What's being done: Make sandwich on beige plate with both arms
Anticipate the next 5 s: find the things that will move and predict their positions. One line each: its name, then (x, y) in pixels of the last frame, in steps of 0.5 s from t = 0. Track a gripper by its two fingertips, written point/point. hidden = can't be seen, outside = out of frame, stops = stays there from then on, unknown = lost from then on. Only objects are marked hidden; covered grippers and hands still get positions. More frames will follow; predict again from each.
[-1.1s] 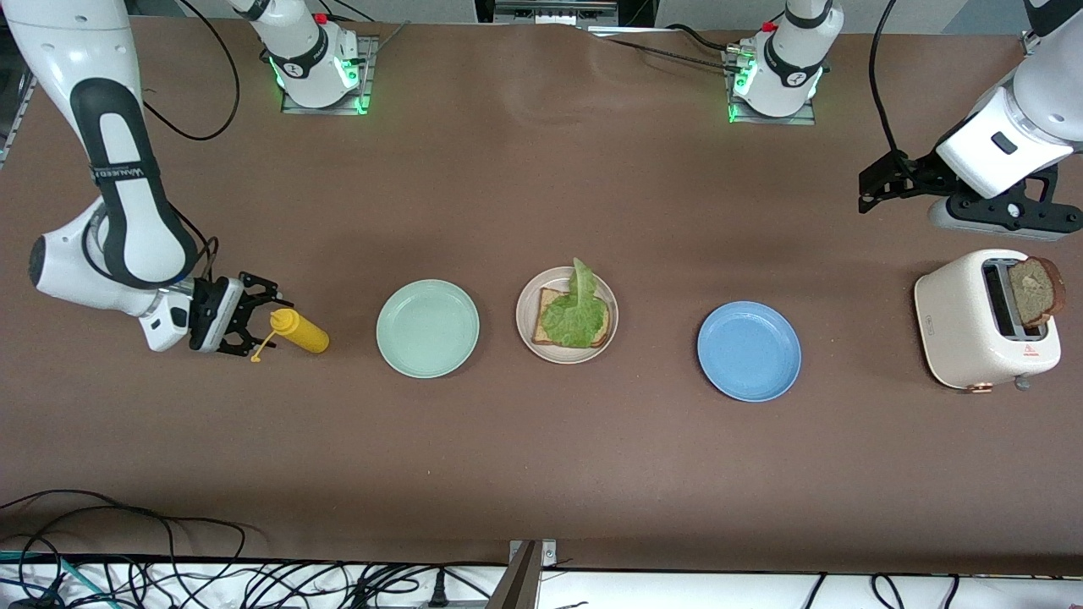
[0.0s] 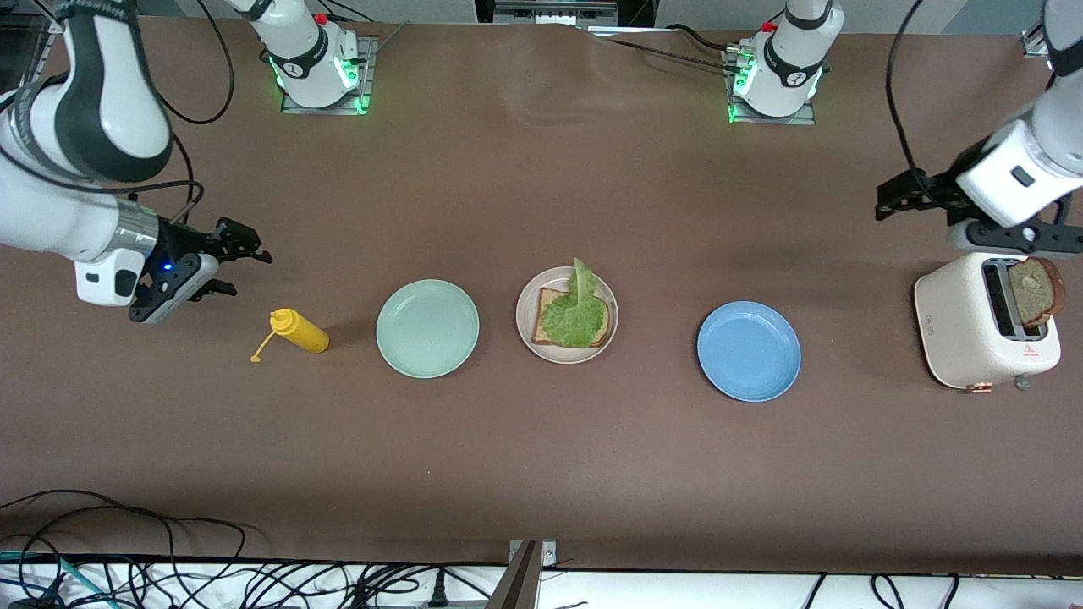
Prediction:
brown bread slice: (1034, 291) (1034, 291) (1034, 291) (1034, 291) (1034, 291) (1035, 287) (1040, 277) (963, 266) (797, 256) (639, 254) (575, 283)
robot's left gripper: (879, 213)/(945, 219) (952, 232)/(1012, 233) (1006, 234)/(1069, 237) (1045, 273)/outside (1018, 289)/(1062, 293) (1038, 277)/(1046, 277) (1071, 257)/(1078, 257) (1004, 248)/(1010, 250) (795, 233)/(799, 236) (662, 244)/(663, 246) (599, 275)/(600, 277)
robot's right gripper: (233, 289)/(266, 259) (225, 250)/(273, 238) (159, 228)/(216, 225) (138, 218)/(199, 220) (145, 224)/(205, 229) (131, 224)/(189, 231) (139, 225)/(198, 231) (141, 225)/(200, 231) (147, 228)/(210, 232) (125, 220)/(191, 224) (127, 225)/(192, 229)

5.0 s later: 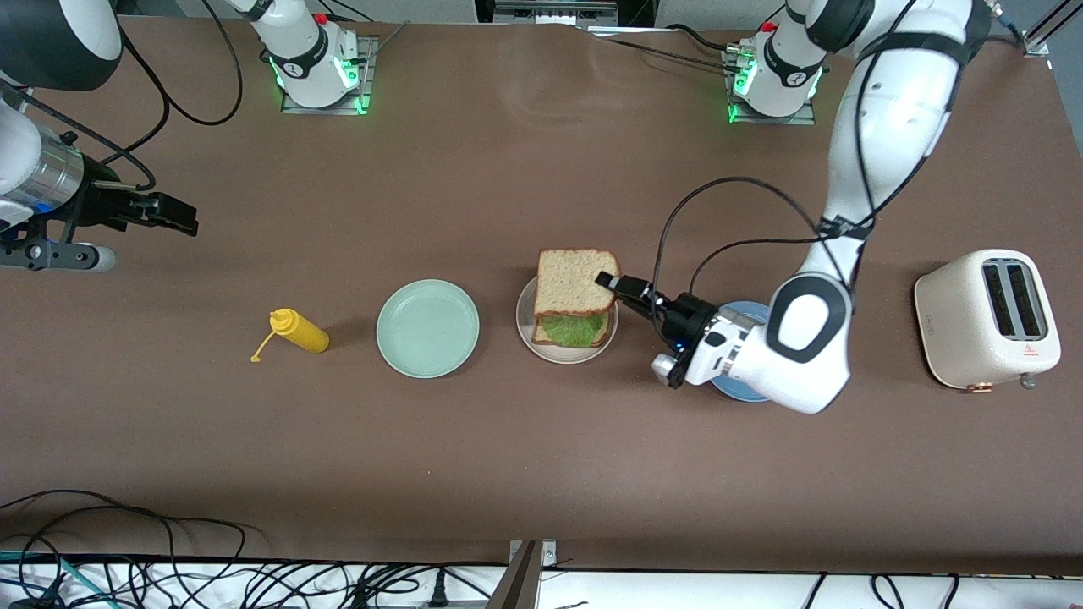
robot's left gripper: (601, 275)/(601, 277) (588, 289)/(588, 291) (588, 290)/(588, 292) (588, 292)/(588, 293) (588, 292)/(588, 293) (590, 288)/(590, 292) (606, 285)/(616, 299) (641, 286)/(665, 305) (691, 289)/(730, 311) (769, 266)/(826, 289) (853, 224)/(921, 239)

